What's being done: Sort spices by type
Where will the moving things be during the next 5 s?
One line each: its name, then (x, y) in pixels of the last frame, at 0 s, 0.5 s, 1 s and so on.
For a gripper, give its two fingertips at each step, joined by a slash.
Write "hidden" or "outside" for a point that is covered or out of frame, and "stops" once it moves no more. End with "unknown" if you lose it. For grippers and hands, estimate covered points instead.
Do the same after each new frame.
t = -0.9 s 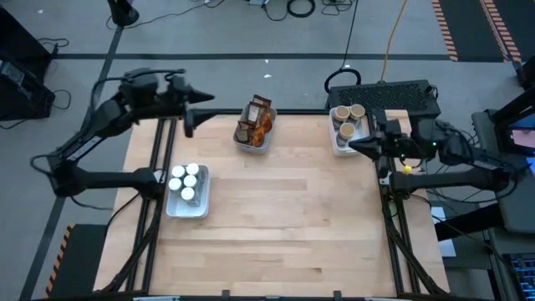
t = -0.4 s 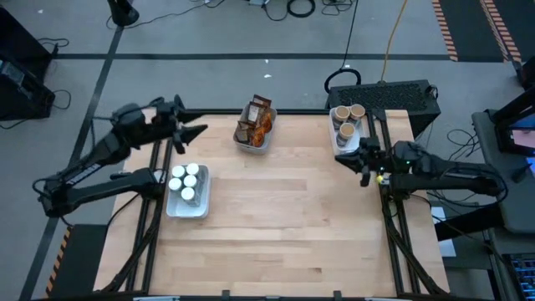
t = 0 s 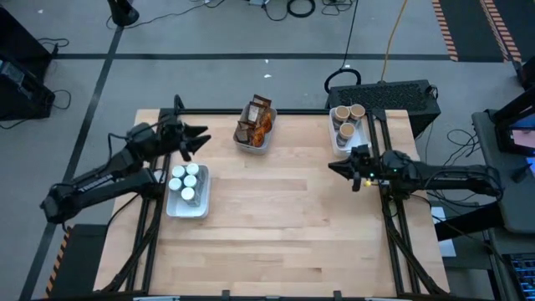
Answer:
robot's left gripper: (209, 127)/(212, 136) (213, 141)/(215, 147) (206, 139)/(208, 146) (207, 142)/(208, 147) (207, 142)/(209, 147) (208, 146)/(211, 152) stops
robot's right gripper: (328, 165)/(328, 165) (331, 167)/(331, 167) (340, 163)/(340, 163) stops

